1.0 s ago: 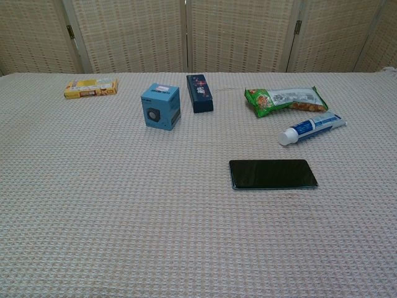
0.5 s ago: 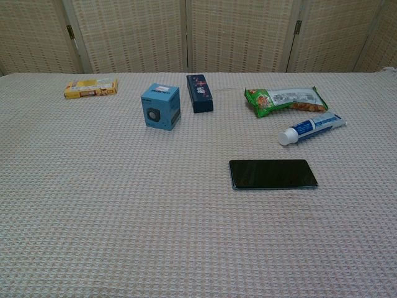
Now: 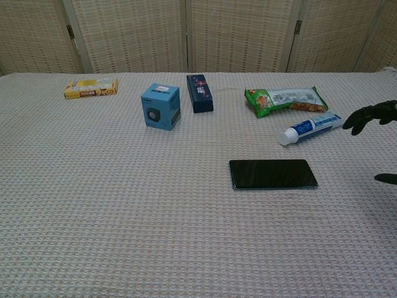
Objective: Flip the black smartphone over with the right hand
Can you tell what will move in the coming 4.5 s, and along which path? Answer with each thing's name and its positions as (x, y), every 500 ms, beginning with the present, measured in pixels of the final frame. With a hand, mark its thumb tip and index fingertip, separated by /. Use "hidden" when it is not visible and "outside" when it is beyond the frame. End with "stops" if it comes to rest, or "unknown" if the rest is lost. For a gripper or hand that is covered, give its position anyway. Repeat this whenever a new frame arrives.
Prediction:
black smartphone with teal back: (273, 174) (273, 174) (273, 173) (272, 171) (270, 170) (270, 173) (265, 158) (261, 161) stops
right robot hand: (375, 178)/(344, 128) (292, 187)/(269, 150) (279, 191)/(258, 157) (274, 188)/(256, 162) (272, 182)/(255, 160) (275, 179)/(257, 168) (266, 158)/(248, 148) (257, 138)/(241, 132) (308, 93)/(301, 67) (374, 55)/(385, 0)

